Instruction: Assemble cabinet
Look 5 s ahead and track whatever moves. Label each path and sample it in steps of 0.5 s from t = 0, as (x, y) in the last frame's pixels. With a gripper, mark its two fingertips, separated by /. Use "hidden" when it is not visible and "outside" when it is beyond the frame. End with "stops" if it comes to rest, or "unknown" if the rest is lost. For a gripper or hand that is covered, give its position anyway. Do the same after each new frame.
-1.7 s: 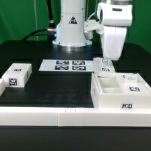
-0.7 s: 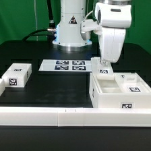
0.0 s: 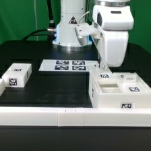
white cabinet door with handle: (102, 74) (101, 77) (103, 81) (104, 83) stops
white cabinet door with handle: (130, 83) (126, 82) stops
white cabinet body: (118, 92) (115, 91) stops
gripper: (102, 68)/(102, 67) (99, 69)/(98, 68) (103, 78)/(102, 76) (106, 81)/(104, 78) (110, 87)/(101, 73) (106, 74)/(101, 62) (104, 68)/(103, 57) (97, 68)/(116, 61) (96, 67)/(123, 62) (96, 71)/(123, 68) (96, 72)/(124, 69)

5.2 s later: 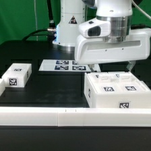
white cabinet door with handle: (105, 83) (105, 83) (105, 83) (105, 83) (105, 83) (104, 83) (104, 82) (104, 81) (103, 79) (102, 77) (103, 75)
white cabinet door with handle: (126, 82) (126, 82) (126, 82) (126, 82) (126, 82) (126, 82) (125, 82) (125, 81) (125, 79) (124, 77) (126, 75)
white cabinet body: (115, 91) (115, 91) (115, 91) (115, 91) (115, 91) (115, 91) (115, 90) (115, 89) (114, 86) (113, 84) (114, 81)
gripper: (97, 77)/(125, 75) (89, 82)/(116, 79) (90, 87)/(118, 84) (91, 87)/(119, 84) (91, 87)/(119, 85) (93, 87)/(113, 85) (103, 86)/(104, 86) (104, 83)/(104, 83) (105, 74)/(105, 74) (104, 71)/(104, 71) (105, 63)/(105, 63)

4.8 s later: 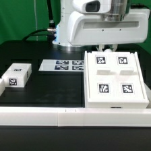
white cabinet door with handle: (102, 75) (104, 75) (104, 75) (104, 75) (103, 78) (101, 81) stops
white cabinet door with handle: (125, 75) (127, 75) (127, 75) (127, 75) (124, 77) (121, 78) (121, 78) (121, 78) (121, 78) (121, 79) (123, 81)
white cabinet body: (114, 81) (115, 80) (116, 80) (116, 79) (115, 84) (113, 90) stops
gripper: (105, 62)/(105, 62) (106, 61)/(106, 61) (107, 56)/(107, 56) (105, 54)/(105, 54) (104, 49)/(104, 49) (100, 49)/(107, 49) (93, 59)/(120, 58) (95, 63)/(122, 63) (90, 76)/(117, 76) (87, 79)/(115, 79) (87, 86)/(115, 86)

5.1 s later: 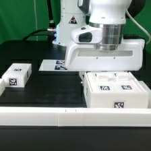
white cabinet door with handle: (102, 82) (102, 82) (102, 82) (102, 82) (103, 82) (104, 82) (104, 80) (103, 77) (109, 75) stops
white cabinet door with handle: (123, 82) (123, 82) (123, 82) (123, 82) (123, 81) (125, 81) (125, 80) (126, 78) (132, 75) stops
white cabinet body: (113, 90) (113, 90) (114, 90) (114, 91) (114, 91) (115, 90) (115, 88) (115, 84) (120, 81) (119, 79) (119, 78)
gripper: (87, 86)/(115, 86) (89, 84)/(116, 84) (89, 86)/(116, 85) (90, 87)/(118, 86) (92, 87)/(118, 86) (103, 87)/(104, 87) (105, 81)/(105, 81) (105, 73)/(105, 73) (111, 62)/(111, 62) (109, 60)/(109, 60) (111, 55)/(111, 55)

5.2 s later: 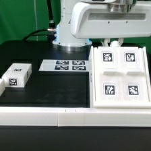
white cabinet door with handle: (109, 74) (103, 74) (104, 74) (104, 76) (105, 80) (105, 85) stops
white cabinet door with handle: (132, 75) (127, 74) (128, 74) (128, 76) (129, 80) (131, 85) stops
white cabinet body: (119, 78) (115, 76) (116, 77) (116, 77) (116, 79) (117, 81) stops
gripper: (110, 56)/(110, 56) (107, 50)/(107, 50) (107, 50)/(107, 50) (106, 45)/(106, 45) (105, 47)/(105, 47) (108, 46)/(108, 46) (96, 47)/(119, 46) (91, 46)/(121, 46) (88, 49)/(118, 49) (59, 52)/(89, 51) (38, 53)/(67, 52)

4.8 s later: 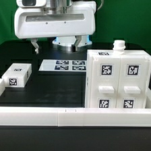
white cabinet top block: (17, 75) (17, 75) (17, 75) (17, 75) (17, 75) (17, 75) (18, 75) (24, 61) (41, 47) (57, 33) (72, 27)
gripper: (41, 54)/(71, 52) (24, 55)/(53, 54) outside/(27, 61) outside/(26, 66) (1, 70)/(29, 69) (4, 74)/(29, 74) (7, 74)/(26, 74) (13, 59)/(34, 59) (34, 39)/(57, 38) (37, 37)/(60, 36) (66, 23)/(92, 22)

